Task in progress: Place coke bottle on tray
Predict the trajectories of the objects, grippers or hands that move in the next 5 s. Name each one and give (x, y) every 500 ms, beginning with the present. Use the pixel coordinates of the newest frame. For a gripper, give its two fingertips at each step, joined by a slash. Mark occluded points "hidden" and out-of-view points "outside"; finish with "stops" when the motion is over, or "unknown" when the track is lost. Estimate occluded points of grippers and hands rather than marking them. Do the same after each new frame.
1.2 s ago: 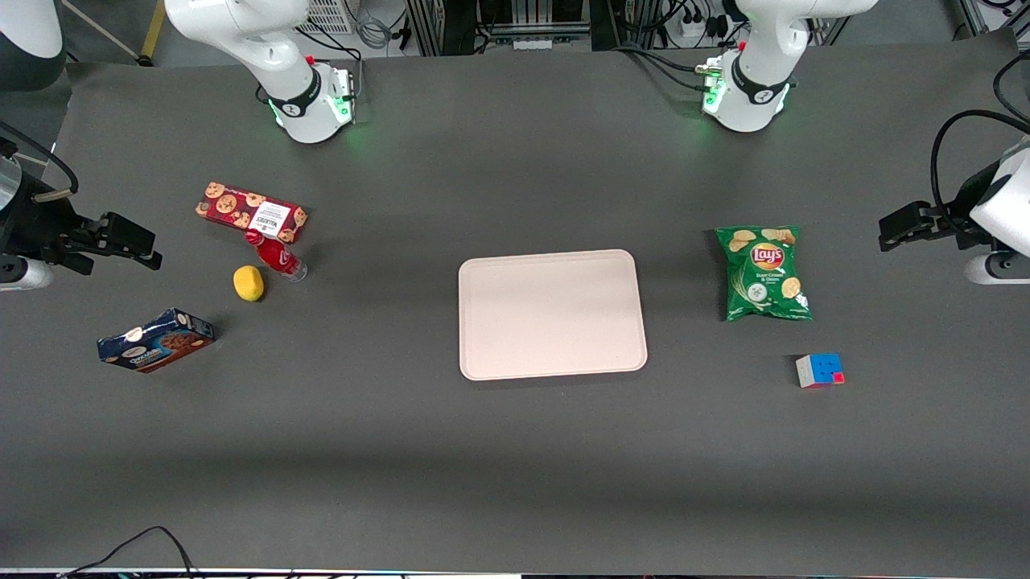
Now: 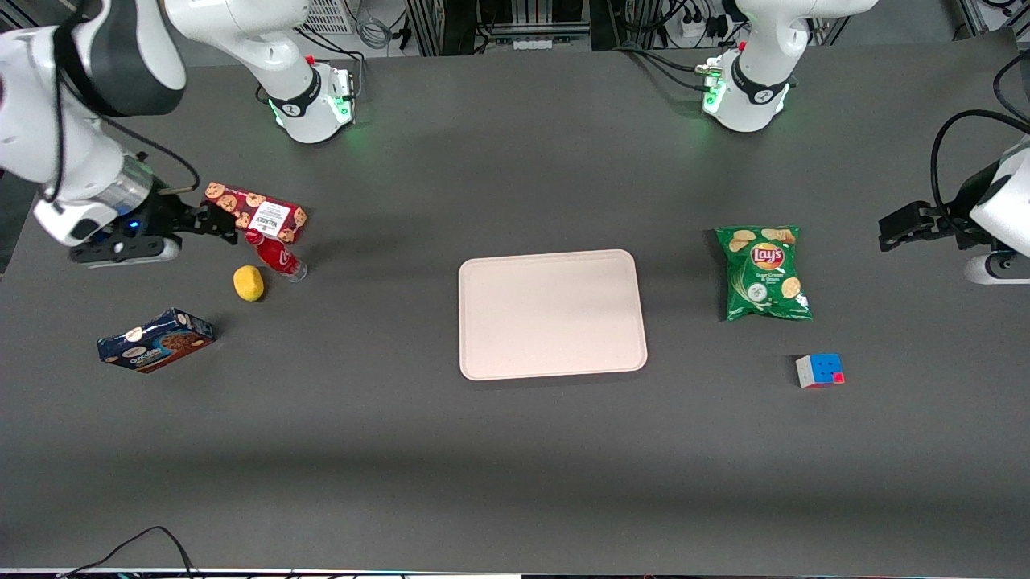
red coke bottle: (278, 257) (278, 257) (278, 257) (278, 257) (278, 257) (265, 253) (248, 248) (258, 229) (345, 226) (430, 259) (479, 303)
gripper: (184, 245)/(235, 240) (227, 241)/(272, 235) (233, 241)/(277, 234) (235, 243)/(278, 236) (245, 243)/(274, 238) (253, 244)/(267, 241) (231, 238)/(247, 235) (200, 204)/(219, 201) (314, 193)/(334, 192) (440, 252)/(458, 252) (475, 296)/(492, 297)

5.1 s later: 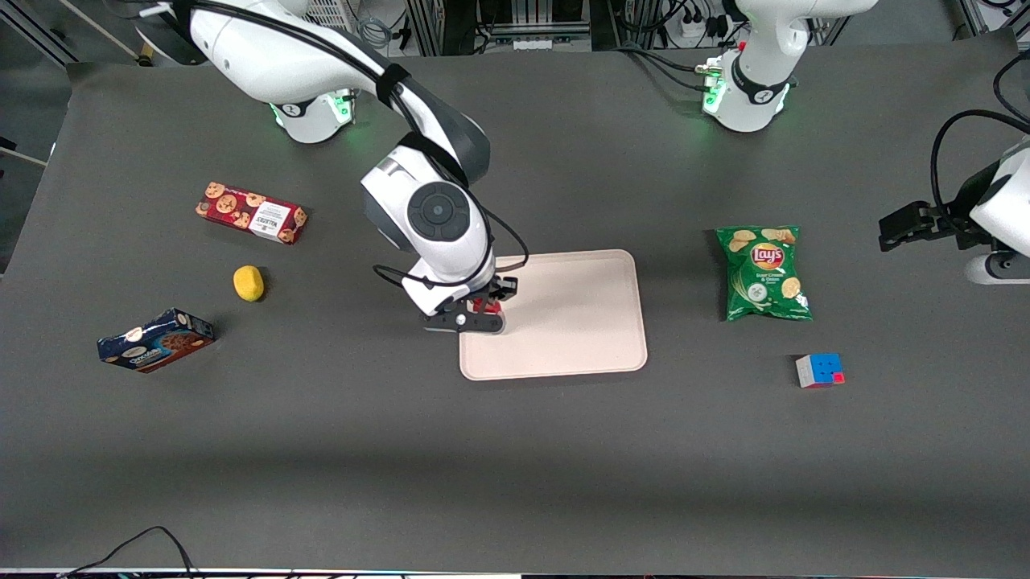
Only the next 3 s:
gripper: (477, 299)/(493, 300) (476, 303)/(494, 304) (457, 302)/(506, 306) (387, 309)/(442, 314) (212, 285)/(273, 287) (110, 243)/(169, 243) (99, 242)/(159, 239)

